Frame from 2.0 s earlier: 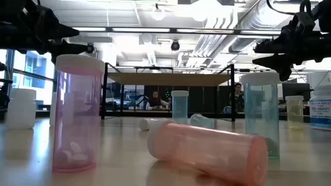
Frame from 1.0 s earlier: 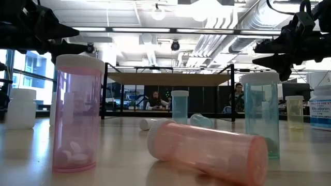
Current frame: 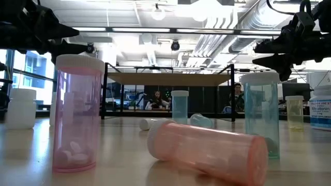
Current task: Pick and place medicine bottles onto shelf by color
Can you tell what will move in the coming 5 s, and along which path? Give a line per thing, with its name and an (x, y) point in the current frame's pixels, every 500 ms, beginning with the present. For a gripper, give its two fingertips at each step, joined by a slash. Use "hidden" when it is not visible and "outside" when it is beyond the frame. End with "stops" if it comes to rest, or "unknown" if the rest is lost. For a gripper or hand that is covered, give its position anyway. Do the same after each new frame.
small white bottle: (62, 109) (62, 109) (62, 109) (62, 109) (62, 109) (62, 109) (62, 109) (62, 109) (70, 103) (80, 96) (97, 74)
robot's left gripper: (87, 48)/(79, 34) (88, 48)/(80, 34) (90, 32)/(84, 12) (91, 7)/outside (96, 32)/(90, 18) (86, 61)/(77, 50) (77, 86)/(65, 80) (72, 100)/(59, 96) (67, 106)/(58, 105) (71, 102)/(65, 100) (109, 57)/(107, 52)

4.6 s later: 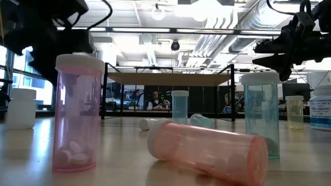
small white bottle: (82, 95) (101, 69) (120, 42) (132, 37) (132, 64) (132, 68) (135, 70) stops
robot's left gripper: (74, 98)/(68, 96) (115, 49)/(115, 44) (131, 23)/(134, 20) (133, 36)/(137, 34) (130, 65)/(133, 64) (128, 67)/(132, 66) (133, 69)/(137, 68) (133, 70)/(138, 70) (132, 70)/(139, 70) (134, 63)/(141, 62) (137, 48)/(143, 45)

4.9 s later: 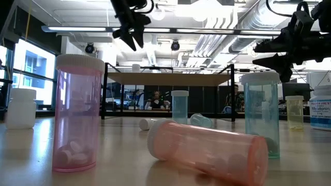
yellow pill bottle: (295, 112) (295, 112) (295, 112) (295, 112) (295, 112) (295, 112) (295, 112) (295, 112) (295, 112) (294, 105) (252, 69)
robot's left gripper: (136, 50)/(142, 48) (141, 42)/(146, 37) (146, 37)/(151, 27) (153, 32)/(158, 20) stops
robot's right gripper: (254, 53)/(252, 63) (252, 45)/(251, 56) (259, 29)/(257, 40) (272, 28)/(269, 39) (285, 45)/(279, 54) (302, 66)/(290, 73) (304, 87)/(290, 90) (301, 103)/(288, 103) (301, 110)/(293, 109) (299, 101)/(292, 102) (254, 63)/(251, 66)

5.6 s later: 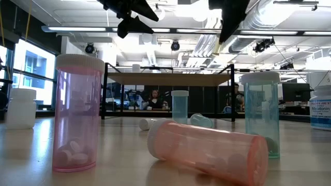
yellow pill bottle: (218, 45) (216, 49) (213, 59) (214, 67) (216, 68) stops
robot's left gripper: (154, 32)/(158, 21) (154, 32)/(158, 21) (154, 32)/(158, 21) (153, 33)/(157, 22) (152, 34)/(157, 23) (152, 33)/(156, 23) (152, 33)/(156, 23) (152, 34)/(156, 23) (143, 43)/(147, 34) (107, 51)/(108, 41) (65, 53)/(57, 43)
robot's right gripper: (220, 43)/(220, 44) (217, 49)/(218, 49) (213, 59)/(214, 59) (216, 67)/(217, 68) (216, 67)/(218, 68) (219, 67)/(220, 68) (217, 68)/(218, 69) (215, 69)/(217, 70) (209, 60)/(212, 62) (207, 52)/(210, 54) (211, 52)/(214, 54)

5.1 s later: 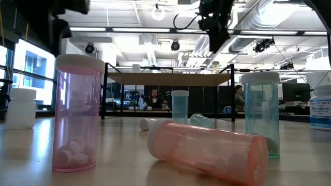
larger white bottle: (22, 108) (22, 108) (22, 108) (22, 108) (22, 108) (53, 85) (93, 56) (122, 36) (121, 50) (127, 56) (123, 61)
robot's left gripper: (55, 57)/(46, 47) (37, 68)/(25, 59) (37, 80)/(23, 72) (29, 97)/(14, 95) (28, 99)/(18, 98) (33, 93)/(26, 89) (95, 52)/(93, 47) (121, 32)/(122, 29) (120, 47)/(122, 46) (126, 53)/(128, 51) (123, 56)/(123, 54)

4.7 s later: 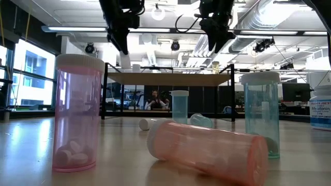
larger white bottle: (125, 59) (122, 61) (123, 64) (121, 64) stops
robot's left gripper: (125, 56)/(126, 54) (122, 57)/(122, 56) (123, 62)/(124, 60) (121, 63)/(122, 61) (121, 63)/(122, 61) (126, 53)/(128, 51) (129, 35)/(129, 28) (127, 32)/(126, 22) (129, 14)/outside (128, 1)/outside outside
robot's right gripper: (210, 51)/(216, 53) (210, 51)/(216, 53) (209, 50)/(214, 53) (205, 48)/(211, 51) (205, 30)/(210, 34) (212, 21)/(217, 25) (215, 23)/(221, 30) (203, 12)/(207, 23) (199, 2)/(199, 17) (189, 3)/(185, 17) (181, 43)/(177, 53)

